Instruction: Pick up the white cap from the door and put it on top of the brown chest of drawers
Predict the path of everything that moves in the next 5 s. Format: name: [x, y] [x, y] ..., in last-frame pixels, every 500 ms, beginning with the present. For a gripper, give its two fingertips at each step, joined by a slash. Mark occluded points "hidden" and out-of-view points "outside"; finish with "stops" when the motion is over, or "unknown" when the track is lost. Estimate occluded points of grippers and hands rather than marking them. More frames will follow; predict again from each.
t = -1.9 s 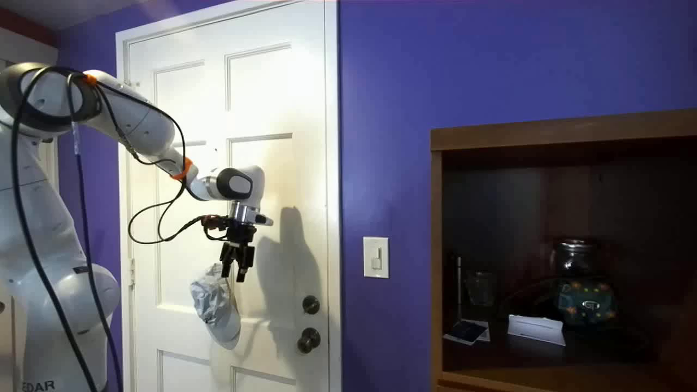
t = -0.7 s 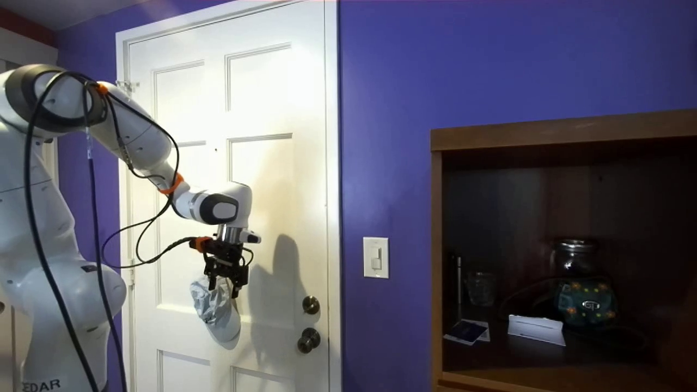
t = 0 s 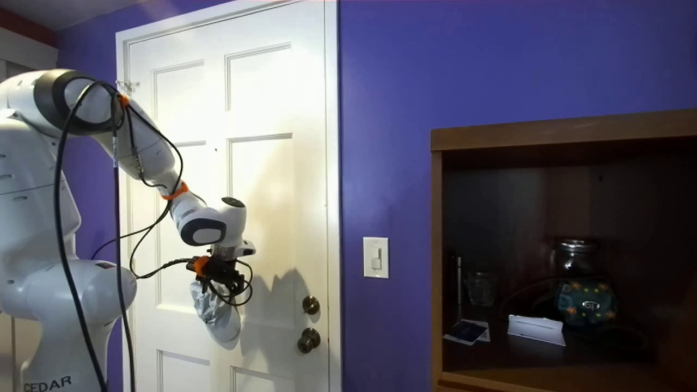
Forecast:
white baseball cap: [216, 305] [216, 305] [216, 305] [216, 305] [216, 305] [216, 305] [216, 305] [215, 302] [216, 296] [218, 290] [217, 283]
gripper: [230, 300]/[206, 292] [229, 302]/[204, 294] [228, 298]/[204, 290] [225, 290]/[201, 282] [226, 291]/[203, 283] [220, 291]/[209, 287] [214, 287]/[213, 287] [213, 284]/[212, 284] [216, 277]/[215, 276] [215, 268]/[214, 268] [214, 261]/[213, 261]

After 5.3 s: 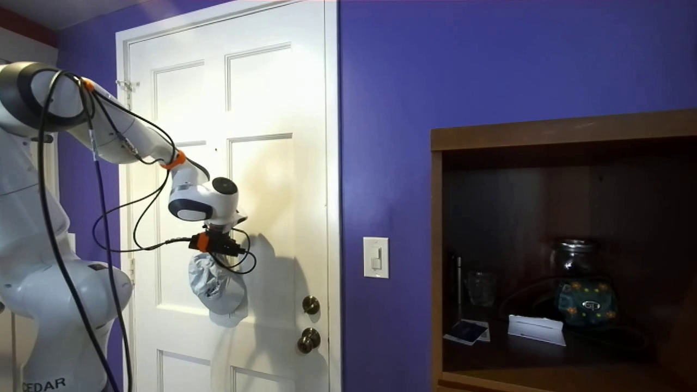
white baseball cap: [217, 280] [226, 273] [228, 273] [242, 266] [256, 250] [284, 229] [285, 228] [303, 211] [331, 171] [355, 158] [357, 150]
gripper: [214, 255]/[213, 254] [222, 246]/[221, 246] [223, 246]/[222, 246] [238, 237]/[237, 237] [255, 223]/[254, 223] [280, 201]/[280, 201] [282, 200]/[281, 200] [297, 185]/[297, 185] [327, 138]/[327, 137] [349, 121]/[349, 120] [351, 114]/[351, 113]

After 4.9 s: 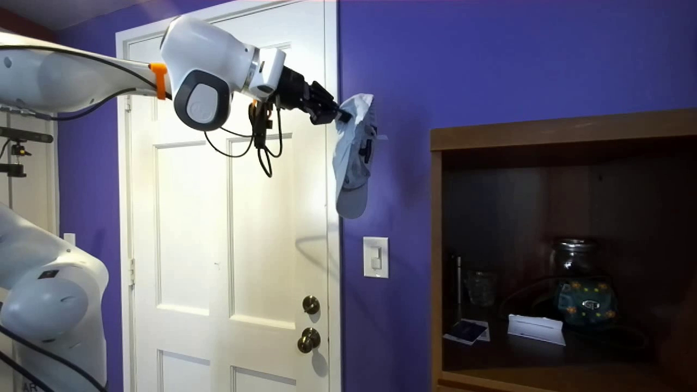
white baseball cap: [354, 155] [376, 117] [403, 93] [425, 85] [434, 88] [457, 91] [491, 93] [518, 100] [521, 111] stops
gripper: [349, 118]/[349, 118] [372, 78]/[372, 77] [403, 46]/[403, 45] [422, 39]/[422, 38] [437, 47]/[436, 45] [466, 52]/[466, 51] [524, 58]/[524, 56] [555, 64]/[554, 52] [545, 59]/[548, 25] [499, 63]/[513, 32] [444, 77]/[463, 61]

